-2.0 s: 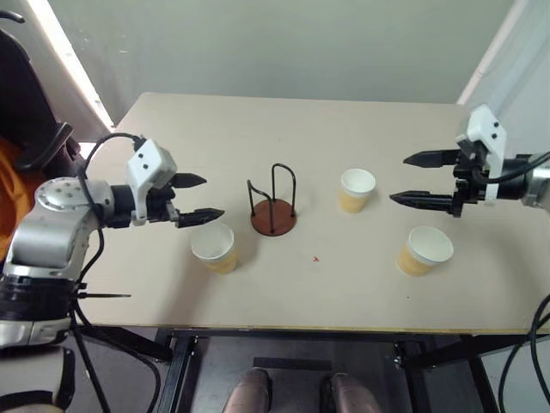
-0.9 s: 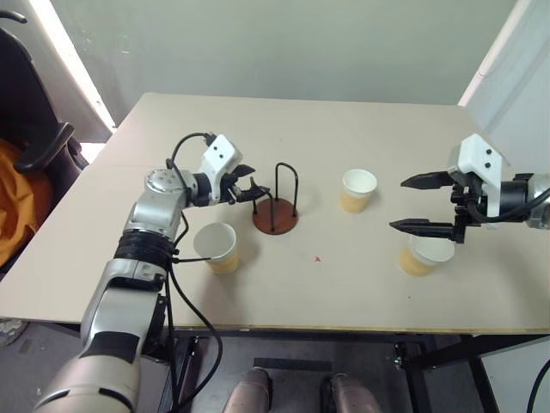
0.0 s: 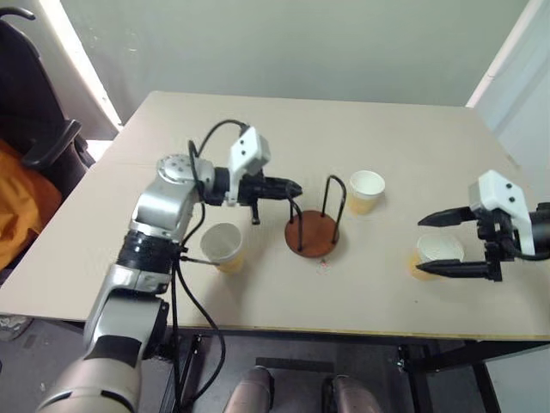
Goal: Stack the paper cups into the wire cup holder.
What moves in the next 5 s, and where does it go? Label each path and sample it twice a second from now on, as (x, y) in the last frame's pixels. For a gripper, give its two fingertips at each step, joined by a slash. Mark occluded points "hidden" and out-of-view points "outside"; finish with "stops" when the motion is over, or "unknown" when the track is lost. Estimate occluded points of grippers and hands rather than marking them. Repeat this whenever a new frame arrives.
wire cup holder with wooden base: (314, 221) (327, 254) (324, 259) (324, 259) (324, 259) (324, 259) (324, 259) (324, 259) (321, 259) (318, 259) (316, 259)
yellow paper cup: (431, 254) (431, 254) (431, 254) (431, 254) (429, 253) (386, 167) (344, 202) (334, 213) (330, 229) (325, 245) (322, 251)
yellow paper cup: (364, 192) (364, 192) (364, 192) (364, 192) (364, 192) (354, 191) (354, 191) (354, 191) (354, 191) (354, 191) (351, 196)
yellow paper cup: (224, 249) (224, 249) (224, 249) (224, 249) (224, 249) (211, 250) stops
left gripper: (301, 188)/(302, 193) (317, 220)/(319, 225) (308, 213)/(313, 250) (266, 194)/(267, 240) (266, 203)/(272, 250) (255, 197)/(263, 242) (251, 200)/(258, 244) (253, 205)/(260, 249) (252, 187)/(263, 228) (250, 169)/(267, 206) (250, 170)/(266, 208)
right gripper: (417, 224)/(415, 267) (407, 227)/(404, 272) (422, 235)/(418, 276) (433, 249)/(426, 286) (424, 252)/(418, 266) (396, 173)/(388, 185) (352, 216)/(352, 225) (342, 224)/(344, 233) (348, 209)/(349, 221) (354, 195)/(354, 210) (355, 197)/(355, 208)

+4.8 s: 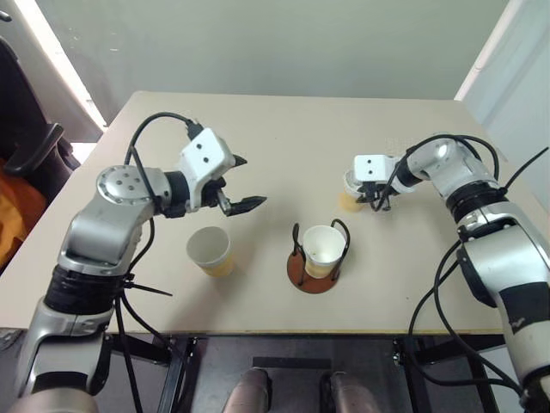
wire cup holder with wooden base: (316, 259) (315, 258) (315, 257) (315, 257) (315, 257) (315, 257) (315, 257) (315, 257) (321, 257) (326, 258) (330, 260)
yellow paper cup: (323, 251) (321, 251) (320, 250) (320, 250) (320, 250) (320, 250) (320, 250) (320, 250) (327, 250) (332, 252) (337, 253)
yellow paper cup: (357, 190) (343, 204) (331, 216) (324, 223) (319, 238) (320, 246) (322, 246) (322, 246) (328, 246) (333, 247) (338, 249)
yellow paper cup: (211, 250) (211, 250) (211, 250) (211, 250) (211, 250) (211, 250) (211, 250) (213, 241) (281, 187) (312, 194) (328, 219)
left gripper: (247, 162)/(267, 198) (253, 183)/(264, 223) (258, 201)/(262, 245) (258, 205)/(262, 249) (232, 189)/(236, 232) (220, 193)/(217, 231) (226, 216)/(219, 239) (225, 219)/(223, 227) (290, 158)/(291, 167) (323, 165)/(321, 175) (343, 193)/(337, 202)
right gripper: (357, 190)/(357, 201) (352, 207)/(351, 219) (346, 221)/(346, 234) (336, 224)/(347, 240) (318, 185)/(335, 224) (307, 169)/(316, 221) (308, 178)/(310, 230) (323, 180)/(326, 232) (388, 175)/(386, 225) (408, 176)/(401, 226) (414, 180)/(404, 231)

